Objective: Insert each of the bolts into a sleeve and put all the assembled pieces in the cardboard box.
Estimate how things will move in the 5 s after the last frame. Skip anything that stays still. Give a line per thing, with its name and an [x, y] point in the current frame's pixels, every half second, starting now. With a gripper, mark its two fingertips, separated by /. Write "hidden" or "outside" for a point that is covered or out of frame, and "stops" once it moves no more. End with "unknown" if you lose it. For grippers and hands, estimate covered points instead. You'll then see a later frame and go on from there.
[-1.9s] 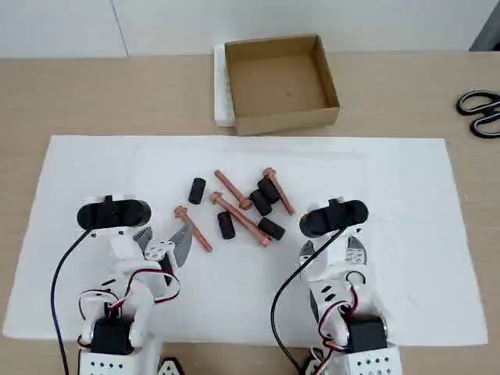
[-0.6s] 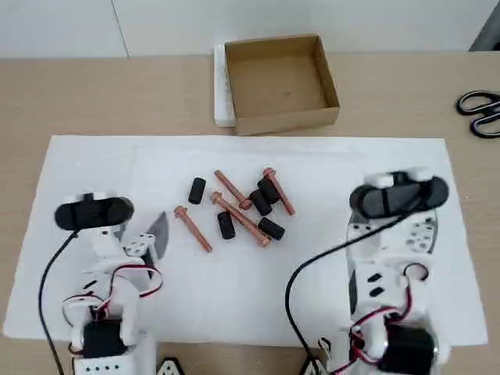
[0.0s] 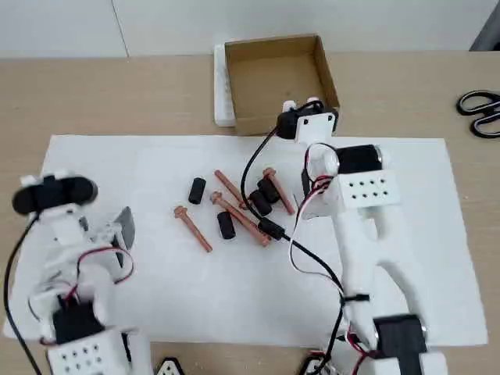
copper-colored bolt: [193, 229] [193, 229] [193, 229] [193, 229] [191, 229] [190, 229] [190, 229] [190, 229] [190, 229] [190, 228] [185, 219]
copper-colored bolt: [250, 227] [250, 227] [246, 230] [242, 232] stops
black sleeve: [271, 228] [271, 228] [271, 229] [273, 228] [274, 227] [282, 217] [291, 205] [291, 203] [291, 203] [292, 203] [294, 197]
left gripper: [87, 216]/[128, 206] [91, 207]/[131, 200] [92, 208]/[131, 202] [93, 209]/[131, 202] [94, 211]/[133, 205] [109, 210]/[148, 206] [144, 207]/[181, 206] [165, 212]/[197, 208] [173, 220]/[195, 211] [180, 221]/[188, 216] [176, 209]/[185, 206]
right gripper: [297, 207]/[333, 202] [262, 223]/[291, 214] [256, 235]/[281, 224] [258, 236]/[281, 225] [264, 234]/[281, 224] [276, 225]/[289, 215] [285, 213]/[298, 203] [285, 211]/[298, 201] [285, 211]/[298, 201] [285, 210]/[299, 200] [287, 203]/[301, 195]

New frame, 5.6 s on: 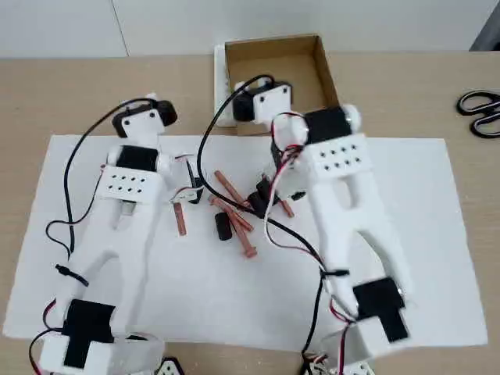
copper-colored bolt: [178, 208] [169, 195] [174, 180] [219, 157] [250, 127] [283, 146] [266, 161] [271, 164] [277, 167] [279, 170] [279, 178]
black sleeve: [297, 189] [298, 184] [308, 195] [303, 198] [283, 207] stops
left gripper: [172, 195]/[180, 194] [162, 179]/[172, 177] [167, 165]/[177, 163] [212, 140]/[221, 139] [245, 116]/[254, 115] [279, 134]/[289, 134] [259, 149]/[272, 149] [265, 154]/[279, 154] [272, 159]/[286, 159] [274, 163]/[288, 163] [274, 171]/[288, 172]
right gripper: [289, 194]/[305, 188] [289, 188]/[305, 181] [301, 197]/[315, 191] [296, 202]/[311, 195] [274, 207]/[291, 202] stops

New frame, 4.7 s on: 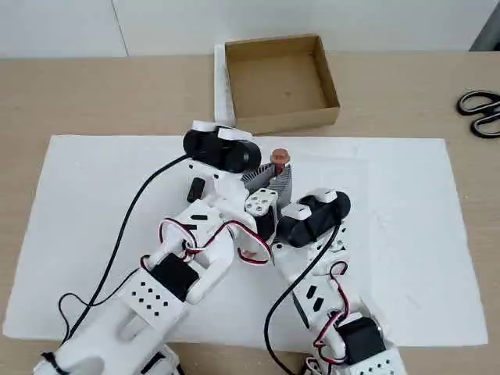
copper-colored bolt: [279, 171] [280, 182] [280, 191] [280, 202] [279, 213] [313, 173] [301, 133] [288, 92] [284, 101] stops
black sleeve: [281, 208] [281, 208] [281, 208] [280, 209] [279, 213] [313, 174] [301, 133] [288, 92] hidden [284, 99] [284, 99]
left gripper: [273, 164]/[287, 164] [275, 176]/[289, 177] [275, 185]/[289, 187] [273, 197]/[287, 201] [230, 159]/[279, 166] [133, 157]/[180, 145] [113, 171]/[159, 160] [92, 185]/[138, 174] [88, 187]/[134, 177] [89, 188]/[135, 178] [92, 195]/[137, 186]
right gripper: [273, 208]/[289, 203] [273, 208]/[289, 203] [273, 208]/[289, 203] [273, 208]/[289, 203] [272, 209]/[288, 204] [303, 168]/[323, 166] [292, 129]/[310, 127] [281, 89]/[296, 88] [276, 78]/[303, 75] [267, 75]/[298, 70] [218, 128]/[249, 115]

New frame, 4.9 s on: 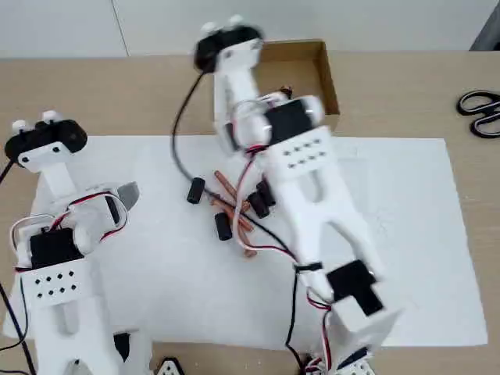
left gripper: [91, 191]/[136, 182] [97, 208]/[141, 203] [102, 219]/[145, 215] [102, 219]/[145, 215] [101, 216]/[144, 212] [99, 209]/[144, 204] [98, 202]/[143, 197] [148, 189]/[189, 189] [188, 194]/[223, 189] [202, 202]/[227, 188] [203, 207]/[227, 186]
right gripper: [224, 120]/[255, 108] [194, 161]/[224, 146] [179, 191]/[207, 176] [185, 198]/[206, 188] [193, 189]/[207, 183] [204, 170]/[219, 165] [216, 152]/[230, 147] [275, 137]/[292, 133] [288, 141]/[304, 137] stops

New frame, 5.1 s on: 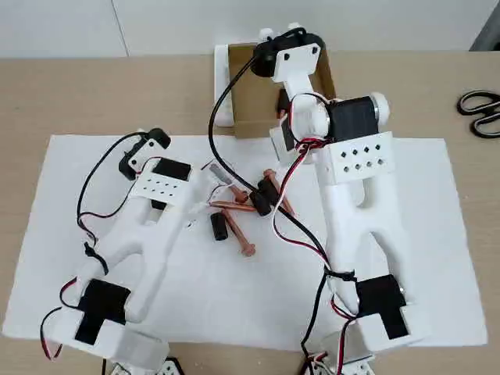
copper-colored bolt: [227, 205] [228, 204] [228, 203] [229, 203] [226, 205] [208, 200] [170, 182] [156, 182] [159, 193] [161, 203] [159, 199]
black sleeve: [219, 227] [219, 227] [219, 227] [219, 227] [214, 229] [209, 232] stops
left gripper: [203, 208]/[227, 186] [204, 209]/[220, 191] [205, 209]/[217, 194] [208, 208]/[219, 194] [211, 206]/[220, 196] [198, 194]/[206, 188] [160, 170]/[169, 165] [148, 167]/[158, 164] [153, 179]/[163, 178] [157, 191]/[168, 191] [155, 185]/[166, 185]
right gripper: [287, 142]/[304, 138] [287, 142]/[304, 138] [287, 142]/[304, 138] [287, 142]/[304, 138] [287, 142]/[304, 138] [287, 142]/[304, 138] [287, 142]/[304, 138] [290, 141]/[307, 137] [294, 139]/[311, 135] [298, 137]/[315, 133] [315, 151]/[332, 146]

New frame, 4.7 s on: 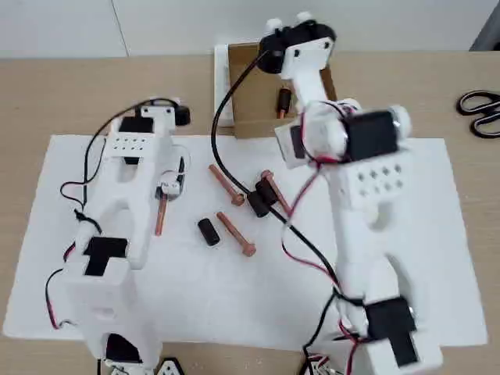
copper-colored bolt: [162, 208] [156, 193] [157, 180] [158, 151] [183, 141] [224, 153] [249, 161] [256, 165] [261, 170] [265, 177] [269, 184]
black sleeve: hidden [345, 170] [346, 182] [345, 197] [330, 204] [308, 206] [291, 211] [278, 216] [271, 220] [274, 220] [276, 221]
left gripper: [159, 195]/[170, 196] [153, 177]/[163, 178] [152, 160]/[163, 160] [146, 127]/[165, 126] [166, 118]/[189, 116] [208, 131]/[229, 129] [234, 139]/[253, 137] [241, 141]/[259, 140] [247, 147]/[265, 145] [252, 156]/[270, 155] [256, 165]/[274, 164]
right gripper: [300, 137]/[317, 132] [325, 160]/[342, 155] [337, 182]/[355, 177] [335, 197]/[355, 194] [320, 204]/[340, 201] [298, 207]/[317, 202] [282, 213]/[300, 206] [269, 219]/[286, 211] [263, 222]/[279, 214] [265, 223]/[282, 215] [267, 223]/[284, 216]

